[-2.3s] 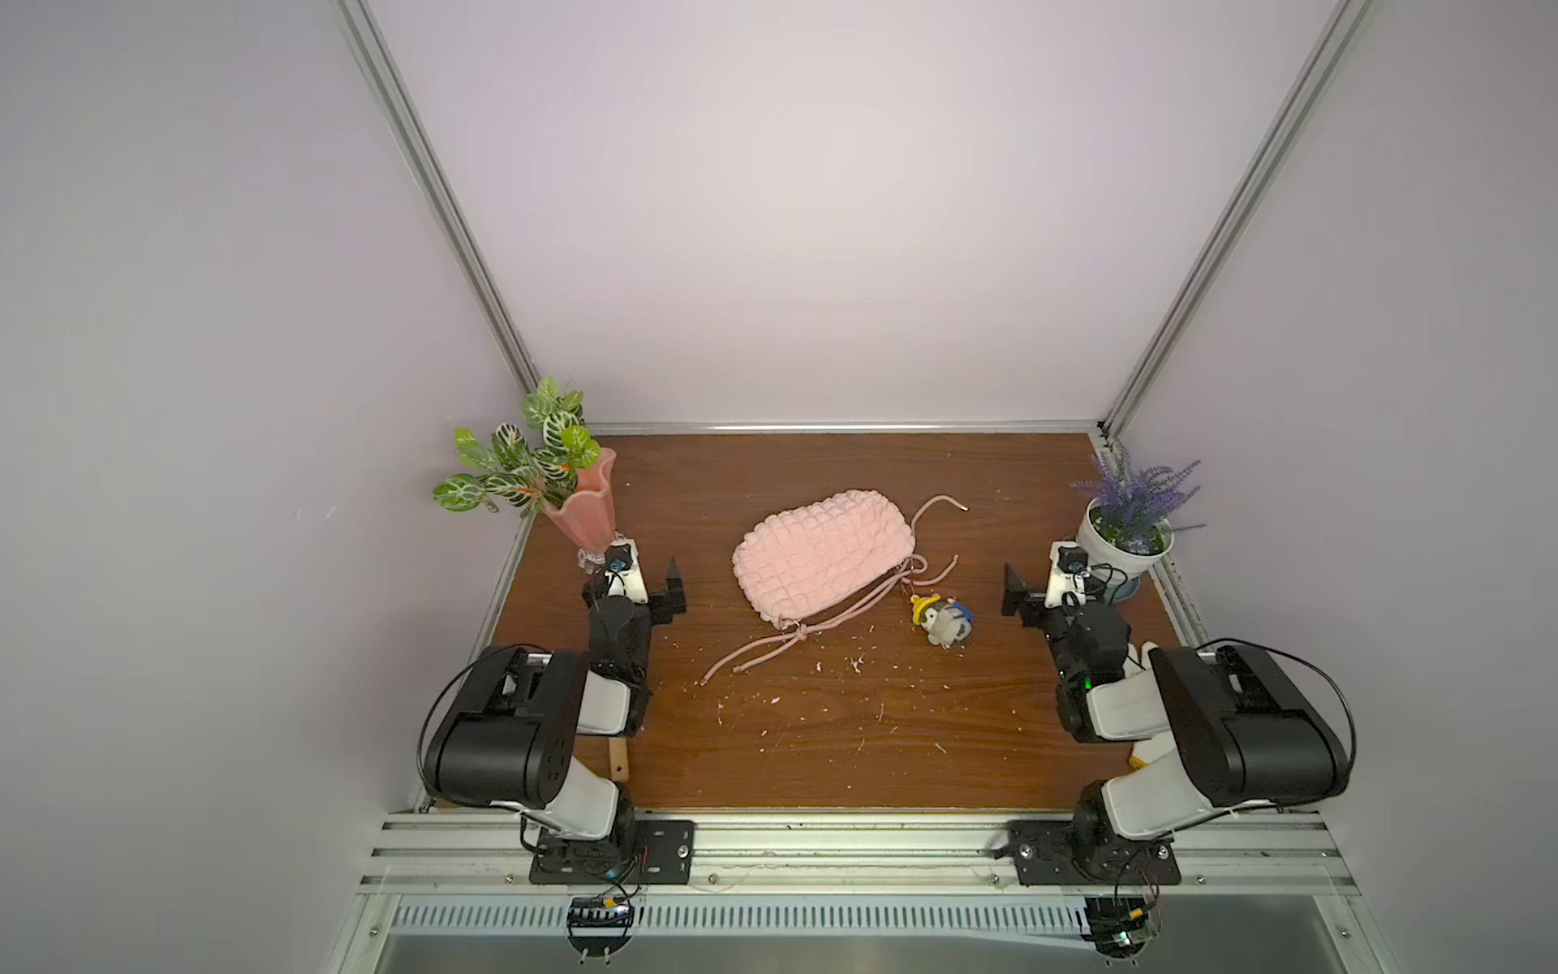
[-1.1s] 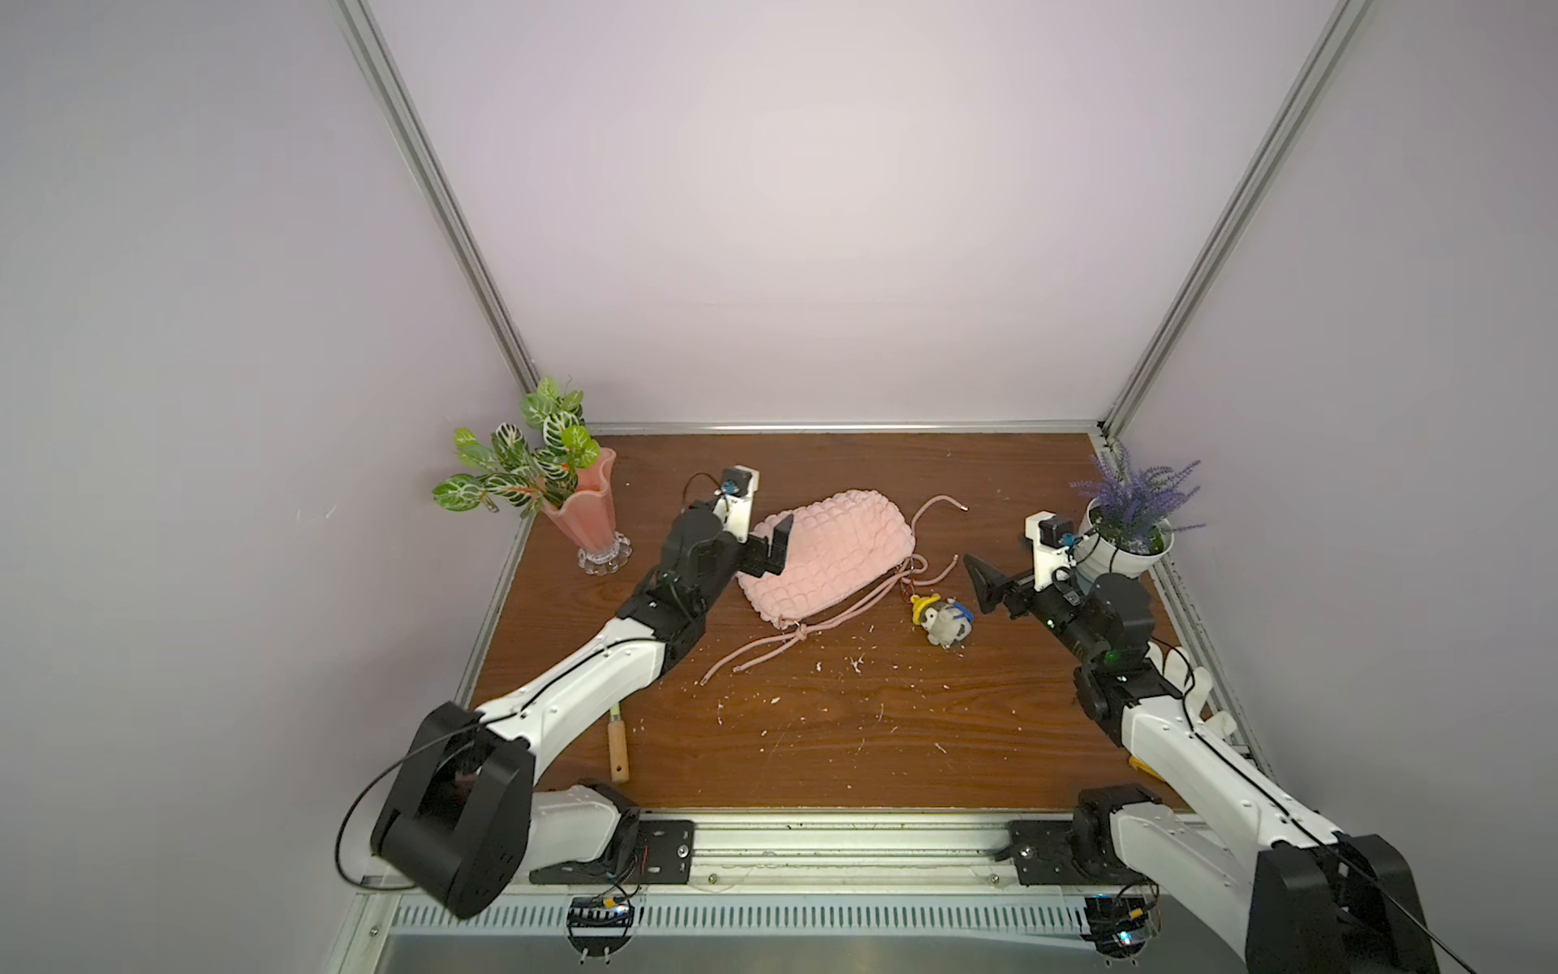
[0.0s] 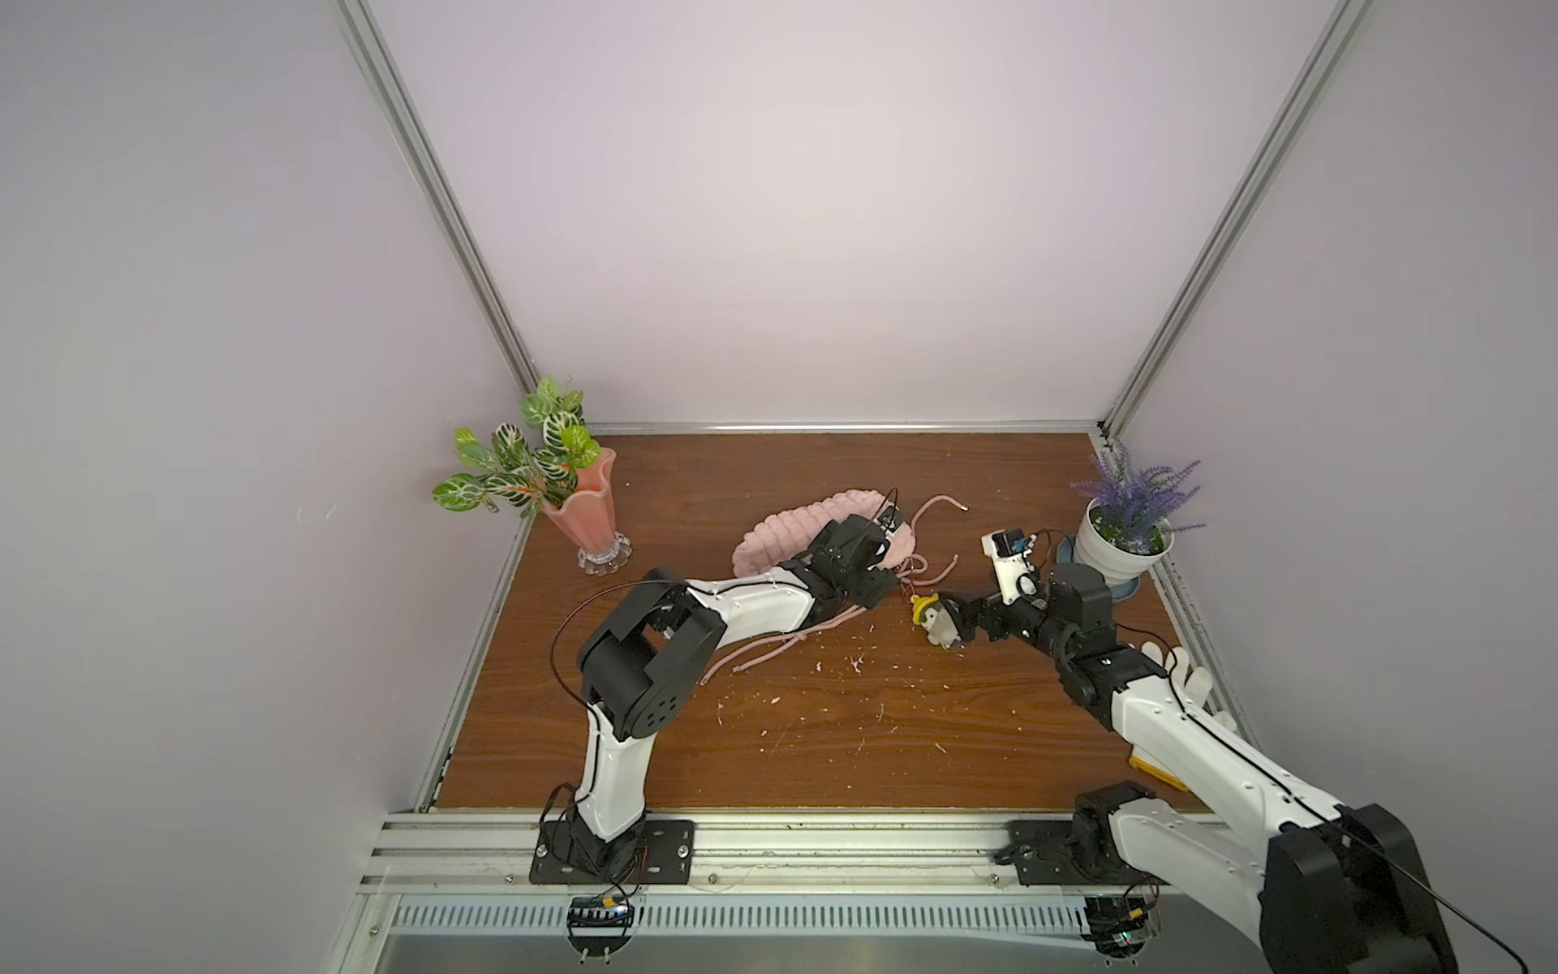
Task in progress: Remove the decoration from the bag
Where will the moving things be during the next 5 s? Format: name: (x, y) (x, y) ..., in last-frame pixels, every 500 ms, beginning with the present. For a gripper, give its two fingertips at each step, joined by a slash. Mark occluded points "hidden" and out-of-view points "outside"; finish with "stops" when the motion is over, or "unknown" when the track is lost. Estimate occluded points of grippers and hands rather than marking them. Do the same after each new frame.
pink knitted bag: (823, 558) (823, 558) (823, 558) (832, 564) (841, 571) (850, 577) (850, 579) (850, 581) (846, 586) (831, 608) (824, 622)
grey, yellow and blue plush charm: (942, 621) (942, 621) (942, 621) (926, 616) (910, 611) (893, 606) (892, 609) (892, 612) (895, 623) (900, 640) (901, 645)
left gripper: (876, 575)/(901, 584) (889, 580)/(901, 589) (893, 580)/(898, 587) (891, 567)/(896, 575) (888, 555)/(893, 562) (886, 543)/(891, 550) (884, 542)/(889, 549) (882, 541)/(887, 548) (881, 537)/(886, 544) (888, 562)/(898, 574) (892, 592)/(903, 608)
right gripper: (935, 597)/(959, 599) (935, 599)/(949, 597) (932, 601)/(942, 597) (922, 595)/(933, 587) (911, 588)/(924, 577) (901, 582)/(915, 567) (904, 585)/(916, 573) (908, 588)/(917, 579) (912, 593)/(919, 584) (911, 602)/(919, 594) (912, 609)/(919, 602)

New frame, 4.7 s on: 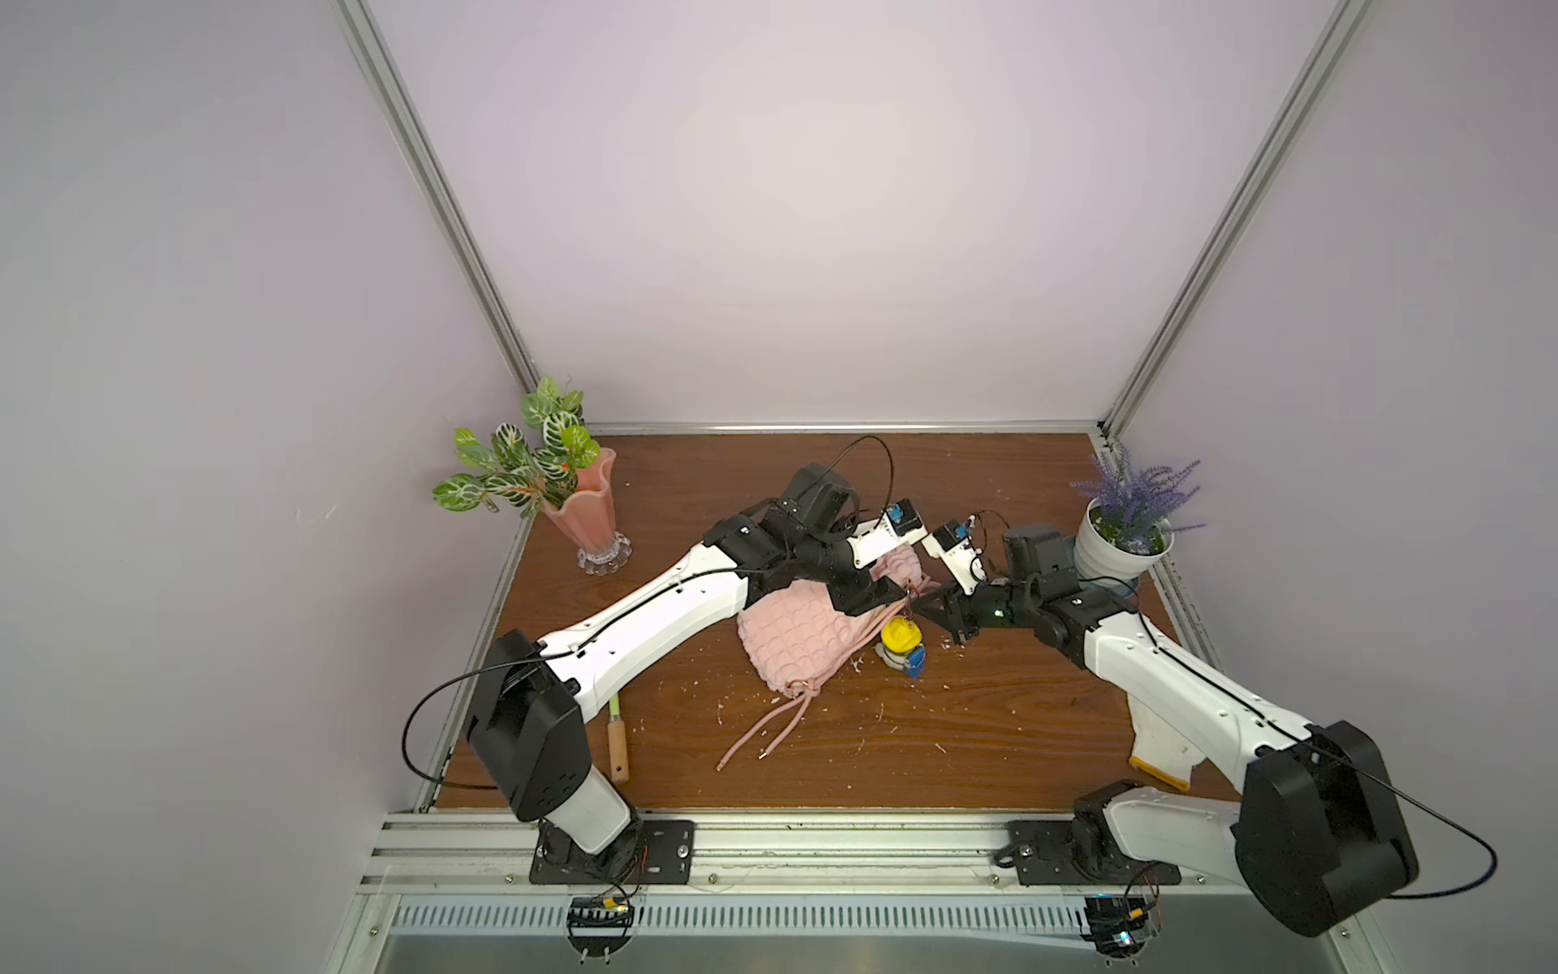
grey, yellow and blue plush charm: (901, 645) (901, 645) (901, 656) (905, 662) (913, 664) (914, 648) (918, 627) (920, 622) stops
left gripper: (893, 582)/(906, 597) (891, 599)/(901, 616) (901, 609)/(903, 628) (909, 617)/(909, 633) (915, 621)/(915, 635) (913, 608)/(913, 618) (906, 592)/(906, 602) (906, 582)/(906, 591) stops

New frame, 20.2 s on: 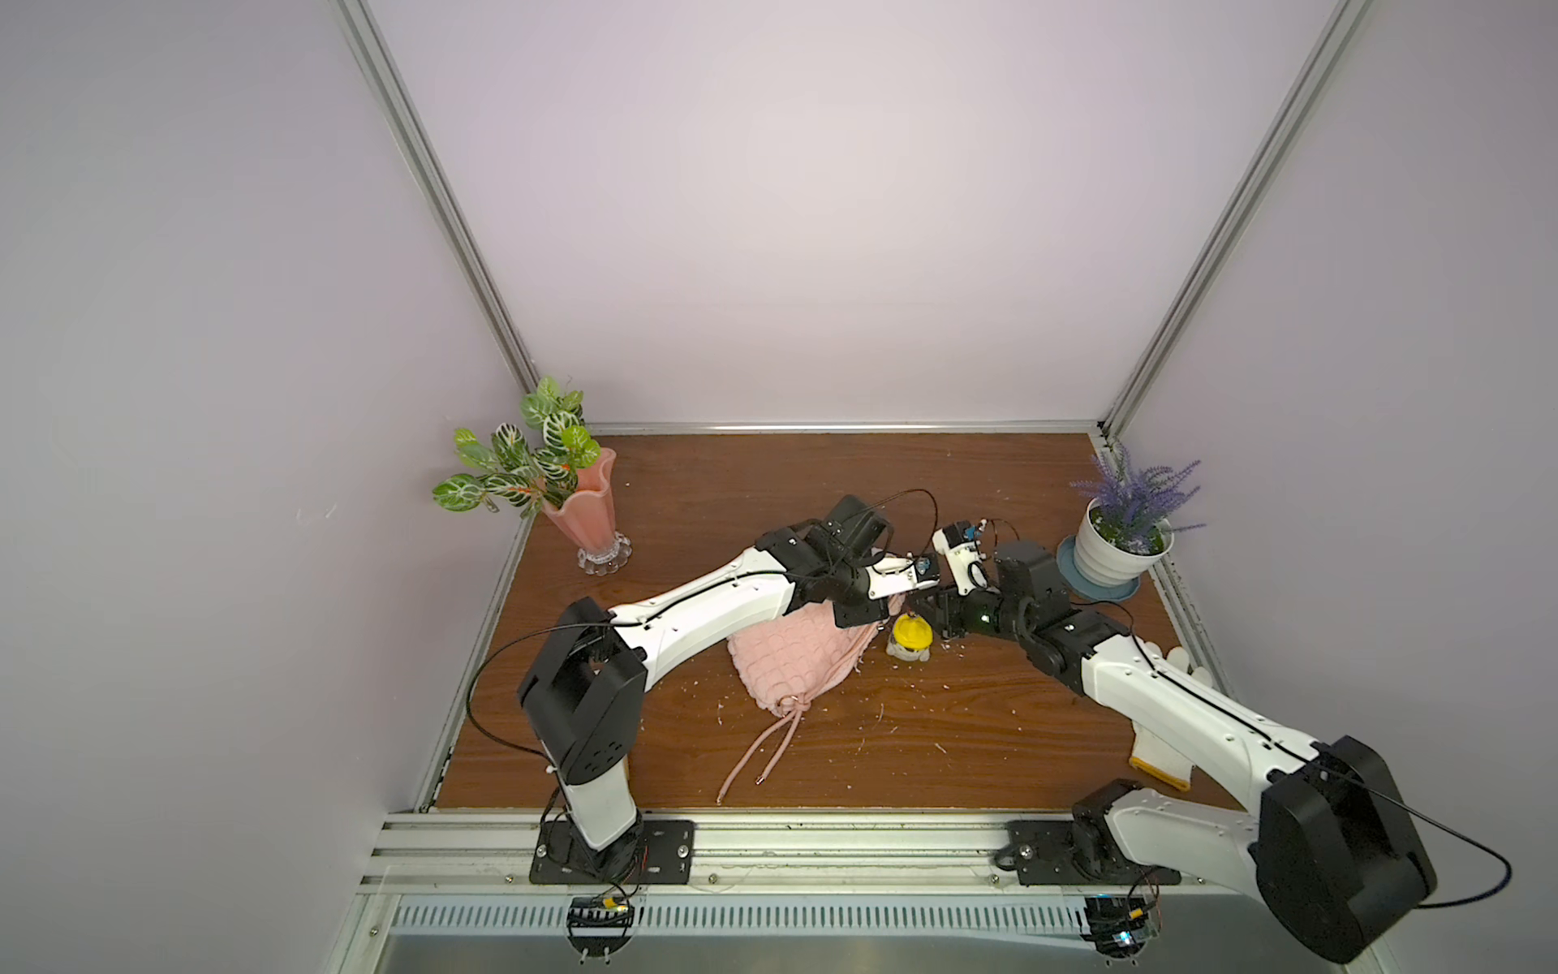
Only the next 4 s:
pink knitted bag: (803, 638) (807, 637) (811, 636) (791, 629) (771, 622) (771, 614) (777, 606) stops
grey, yellow and blue plush charm: (910, 636) (907, 639) (903, 643) (887, 632) (870, 621) stops
left gripper: (889, 601)/(889, 611) (891, 599)/(891, 609) (893, 597)/(893, 606) (866, 579)/(876, 590) (838, 561)/(858, 573) (767, 558)/(804, 566) (686, 558)/(741, 561) (616, 554)/(688, 553) (592, 533)/(674, 531)
right gripper: (908, 601)/(913, 594) (908, 601)/(914, 593) (908, 601)/(915, 592) (922, 599)/(936, 588) (937, 597)/(957, 585) (953, 588)/(991, 580) (970, 576)/(1027, 574) (986, 566)/(1061, 569) (1001, 560)/(1081, 562)

